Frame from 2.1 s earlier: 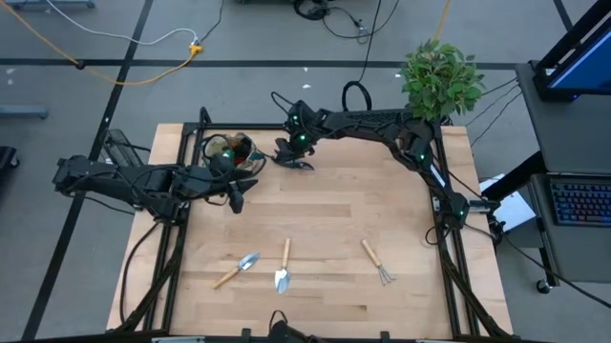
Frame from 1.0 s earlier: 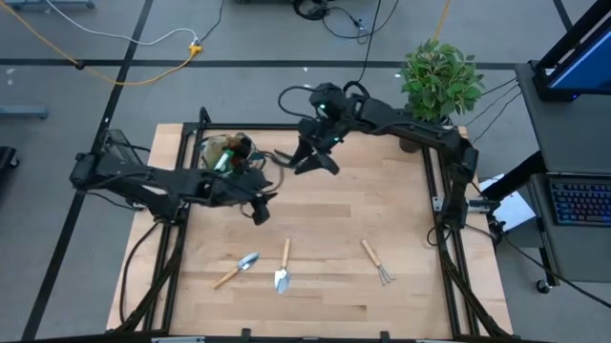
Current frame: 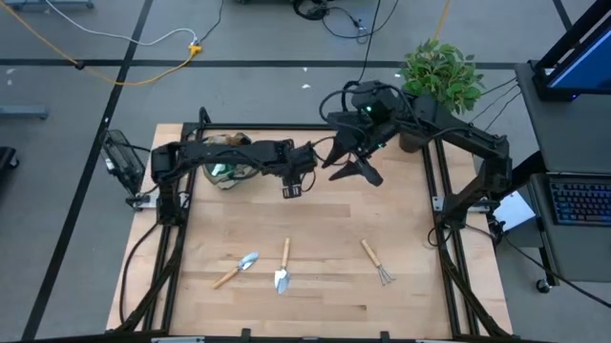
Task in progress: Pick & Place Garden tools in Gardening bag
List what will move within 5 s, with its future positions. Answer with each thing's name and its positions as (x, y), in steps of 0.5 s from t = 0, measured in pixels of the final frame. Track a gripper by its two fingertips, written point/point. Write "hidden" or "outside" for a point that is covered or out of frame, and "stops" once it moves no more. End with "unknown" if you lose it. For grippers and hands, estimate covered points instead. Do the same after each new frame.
green-handled pruning shears: hidden (290, 161) (290, 161) (290, 161) (290, 161) (291, 160) (294, 156) (299, 140) (279, 124) (255, 124) (244, 134)
robot's left gripper: (295, 166)/(296, 176) (287, 162)/(288, 170) (281, 159)/(283, 167) (279, 161)/(280, 170) (278, 162)/(279, 173) (280, 170)/(281, 176) (288, 169)/(289, 171) (295, 148)/(296, 150) (271, 134)/(273, 137) (244, 136)/(246, 139) (234, 153)/(236, 155)
robot's right gripper: (329, 178)/(323, 168) (334, 167)/(329, 156) (337, 166)/(333, 155) (337, 166)/(333, 155) (336, 166)/(332, 154) (332, 162)/(328, 150) (330, 160)/(326, 148) (330, 160)/(326, 148) (331, 160)/(326, 148) (332, 159)/(328, 146) (317, 173)/(314, 162)

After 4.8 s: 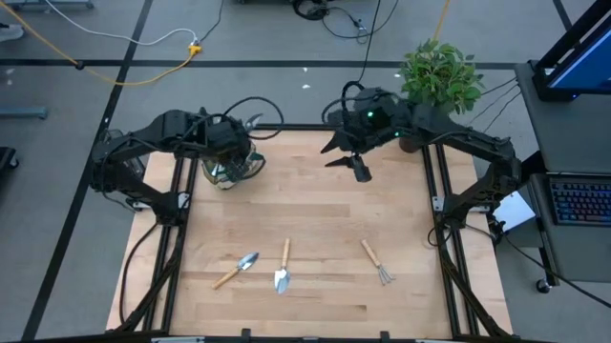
green-handled pruning shears: (243, 131) (244, 138) (252, 149) (267, 155) (275, 159) (281, 161) (288, 164) (293, 167) (298, 170) (300, 173) (302, 176)
robot's left gripper: (233, 148)/(235, 151) (235, 158)/(237, 161) (247, 167)/(249, 170) (264, 168)/(266, 171) (265, 173)/(267, 175) (276, 177)/(278, 179) (289, 178)/(291, 179) (293, 180)/(294, 182) (294, 180)/(295, 181) (292, 163)/(298, 171) (264, 141)/(271, 152)
robot's right gripper: (325, 166)/(321, 154) (312, 182)/(309, 171) (312, 187)/(309, 177) (309, 180)/(306, 169) (299, 170)/(297, 159) (292, 169)/(291, 159) (292, 169)/(290, 160) (294, 169)/(292, 163) (295, 170)/(295, 167) (300, 173)/(299, 171) (305, 180)/(304, 177)

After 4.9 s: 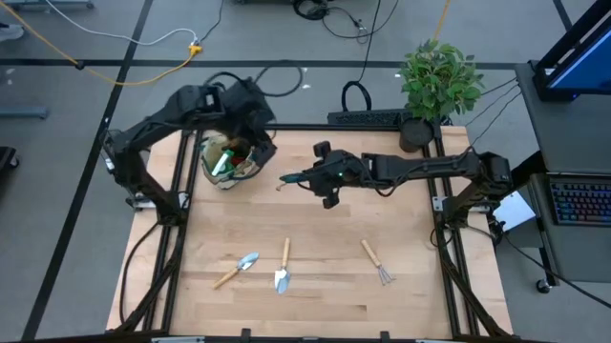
green-handled pruning shears: (302, 176) (301, 176) (300, 168) (300, 158) stops
robot's left gripper: (269, 139)/(276, 149) (264, 161)/(270, 173) (273, 156)/(279, 167) (281, 154)/(286, 166) (283, 159)/(286, 172) (287, 154)/(290, 167) (283, 148)/(288, 161) (285, 143)/(289, 156) (288, 149)/(290, 162) (296, 149)/(297, 162) (297, 151)/(297, 155)
robot's right gripper: (303, 175)/(303, 173) (302, 185)/(302, 182) (294, 172)/(293, 170) (292, 167)/(291, 165) (292, 166)/(292, 164) (291, 160)/(290, 157) (290, 161)/(289, 158) (290, 163)/(289, 160) stops

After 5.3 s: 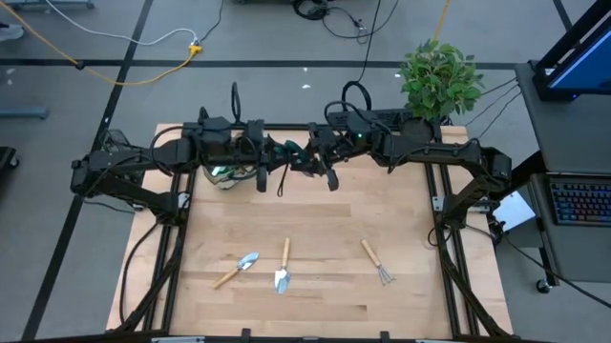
green-handled pruning shears: (296, 157) (268, 148) (242, 143) (226, 146) (224, 151) (226, 155) (226, 156) (225, 155) stops
robot's left gripper: (297, 151)/(297, 155) (284, 145)/(286, 148) (245, 120)/(249, 123) (222, 122)/(225, 124) (218, 136)/(222, 138) (224, 141)/(228, 142) (221, 142)/(227, 145) (216, 138)/(229, 142) (226, 129)/(237, 137) (250, 179)/(257, 190) (240, 241)/(251, 246)
robot's right gripper: (290, 168)/(288, 163) (295, 166)/(293, 152) (300, 164)/(299, 150) (300, 165)/(300, 151) (300, 165)/(300, 151) (301, 165)/(300, 152) (301, 166)/(300, 152) (301, 165)/(300, 152) (301, 166)/(300, 152) (308, 162)/(308, 149) (308, 161)/(308, 148)

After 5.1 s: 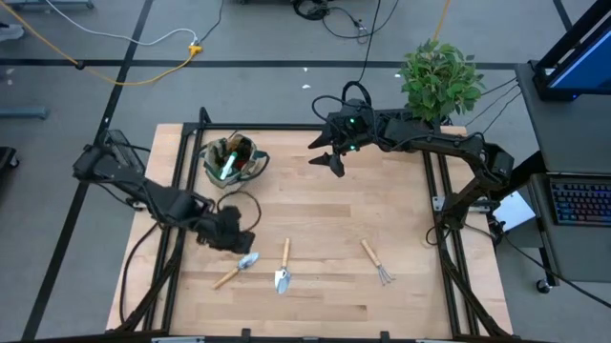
narrow wooden-handled trowel: (237, 271) (237, 271) (237, 271) (237, 271) (237, 271) (247, 256) (257, 241) (272, 210) (282, 191) stops
robot's left gripper: (236, 250)/(249, 253) (220, 283)/(235, 279) (217, 274)/(230, 280) (209, 277)/(221, 287) (213, 281)/(220, 288) (220, 286)/(223, 288) (248, 269)/(250, 270) (277, 233)/(278, 232) (286, 214)/(288, 213) stops
robot's right gripper: (308, 161)/(308, 148) (308, 161)/(307, 148) (308, 161)/(307, 147) (307, 161)/(307, 147) (306, 158)/(305, 145) (304, 160)/(304, 146) (304, 195)/(296, 180) (296, 208)/(289, 194) (291, 196)/(286, 183) (286, 202)/(280, 191) (278, 202)/(274, 193)

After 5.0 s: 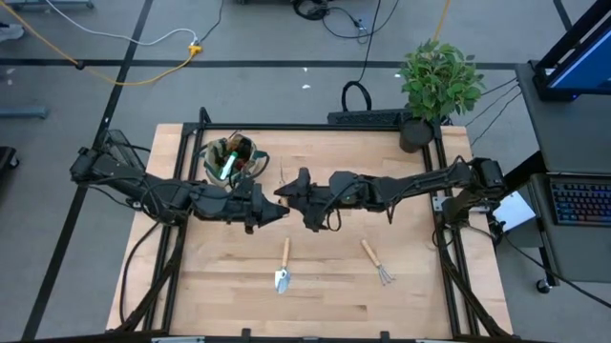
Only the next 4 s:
narrow wooden-handled trowel: (284, 190) (284, 190) (284, 186) (281, 170) (271, 150) (261, 148) (257, 156) stops
robot's left gripper: (288, 213)/(289, 211) (289, 210)/(290, 208) (280, 206)/(284, 208) (247, 190)/(253, 195) (240, 182)/(247, 188) (241, 160)/(248, 171) (262, 142)/(272, 155) (271, 136)/(279, 147) (276, 144)/(278, 148)
robot's right gripper: (278, 202)/(274, 193) (276, 197)/(275, 194) (277, 187)/(277, 183) (274, 169)/(274, 164) (264, 141)/(264, 137) (257, 145)/(257, 141) (257, 154)/(257, 150) (258, 159)/(258, 155) (259, 159)/(258, 155)

